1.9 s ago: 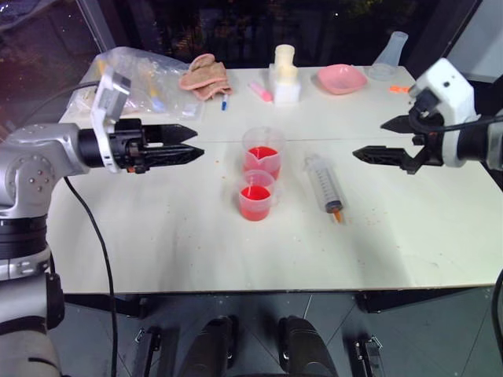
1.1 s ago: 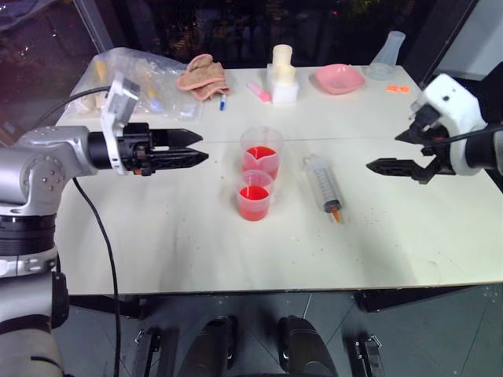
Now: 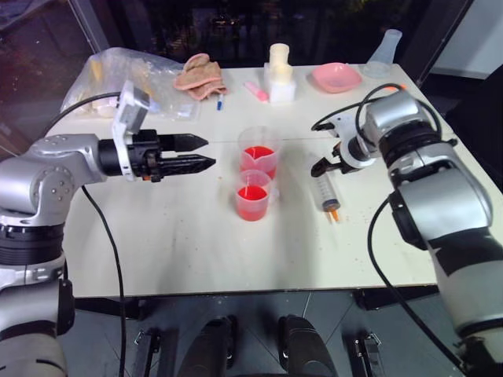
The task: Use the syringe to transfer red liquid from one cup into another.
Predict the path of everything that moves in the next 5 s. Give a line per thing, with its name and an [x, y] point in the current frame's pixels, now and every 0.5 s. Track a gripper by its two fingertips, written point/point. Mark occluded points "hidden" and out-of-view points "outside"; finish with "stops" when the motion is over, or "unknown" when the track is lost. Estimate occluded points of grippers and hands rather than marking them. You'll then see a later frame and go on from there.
clear syringe with orange tip: [325, 187] [321, 185] [332, 172] [295, 41] [262, 67] [250, 112] [248, 121] [246, 128] [245, 131] stops
left gripper: [209, 142]/[216, 161] [202, 145]/[211, 163] [197, 131]/[207, 149] [188, 75]/[200, 92] [202, 70]/[213, 87] [226, 81]/[237, 99] [234, 83]/[244, 99] [242, 87]/[252, 102] [239, 83]/[250, 97] [240, 91]/[253, 104] [250, 96]/[263, 107]
right gripper: [336, 152]/[311, 176] [327, 170]/[307, 177] [334, 159]/[316, 165] [303, 17]/[284, 16] [273, 47]/[249, 44] [262, 97]/[236, 98] [258, 107]/[233, 110] [256, 113]/[232, 116] [255, 116]/[231, 119] stops

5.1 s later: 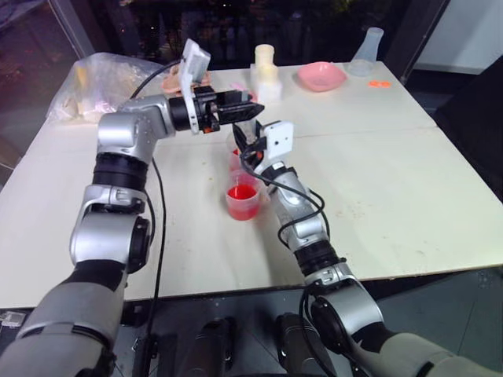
clear syringe with orange tip: [247, 134] [245, 133] [243, 131] [243, 130] [242, 129] [243, 129] [246, 114] [251, 95] [248, 73] [246, 111] [246, 123]
left gripper: [252, 96]/[265, 107] [252, 96]/[259, 102] [251, 93]/[255, 96] [250, 91]/[254, 93] [250, 88]/[254, 91] [251, 86]/[255, 89] [223, 80]/[231, 86] [188, 74]/[200, 82] [190, 73]/[202, 81] [198, 64]/[210, 73] [208, 56]/[218, 65]
right gripper: [256, 119]/[233, 123] [255, 119]/[231, 122] [254, 117]/[229, 119] [253, 118]/[229, 120] [252, 119]/[229, 120] [253, 119]/[229, 120] [257, 104]/[232, 105] [263, 86]/[236, 86] [263, 55]/[229, 54] [259, 99]/[226, 105] [257, 109]/[228, 116]

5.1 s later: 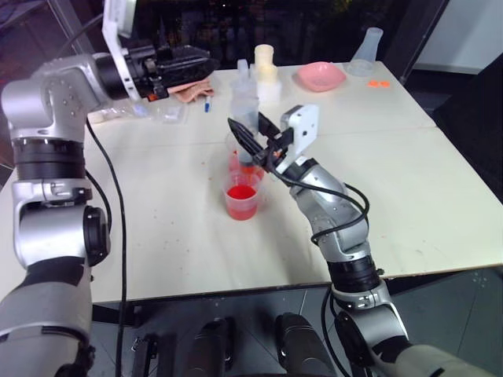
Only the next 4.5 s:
clear syringe with orange tip: [246, 126] [240, 128] [245, 130] [243, 132] [240, 134] [241, 129] [262, 105] [319, 119] [326, 178] [321, 185]
left gripper: [210, 54]/[220, 64] [229, 68]/[234, 79] [244, 74]/[248, 79] [245, 76]/[249, 80] [242, 77]/[246, 82] [225, 73]/[231, 83] [193, 81]/[205, 91] [210, 136]/[220, 148] [213, 146]/[225, 158] [215, 145]/[227, 156]
right gripper: [257, 112]/[228, 118] [252, 115]/[222, 122] [256, 116]/[227, 123] [254, 116]/[224, 121] [251, 114]/[221, 119] [252, 108]/[221, 112] [274, 85]/[243, 89] [323, 101]/[303, 108] [326, 163]/[307, 172] [327, 167]/[303, 177]

